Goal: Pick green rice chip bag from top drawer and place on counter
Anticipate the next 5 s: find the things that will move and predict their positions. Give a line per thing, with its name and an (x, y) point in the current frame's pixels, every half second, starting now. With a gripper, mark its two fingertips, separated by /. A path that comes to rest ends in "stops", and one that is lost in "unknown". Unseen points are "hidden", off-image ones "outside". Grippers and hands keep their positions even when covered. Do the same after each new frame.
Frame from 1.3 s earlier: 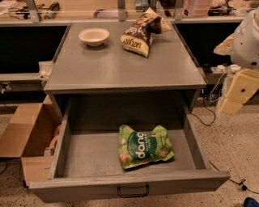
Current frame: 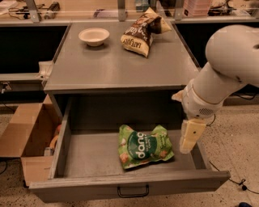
green rice chip bag: (145, 146) (145, 146) (145, 146) (146, 145) (148, 141) (154, 132) (165, 114) (173, 101) (169, 85) (162, 64) (156, 50)
robot gripper: (184, 152)/(172, 97) (169, 158)/(157, 108) (161, 162)/(149, 115) (157, 160)/(147, 120) (155, 148)/(150, 124) (158, 134)/(157, 122) (171, 118)/(172, 107) (180, 106)/(182, 96) (175, 91)/(177, 81) (167, 69)/(170, 59) (159, 54)/(163, 46)

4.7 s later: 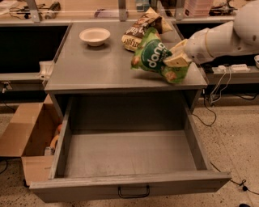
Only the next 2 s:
green rice chip bag: (159, 57) (156, 48) (157, 44) stops
robot gripper: (164, 61)/(168, 52) (159, 51)/(163, 44) (159, 47)/(164, 41) (158, 49)/(164, 38) (155, 55)/(165, 32)

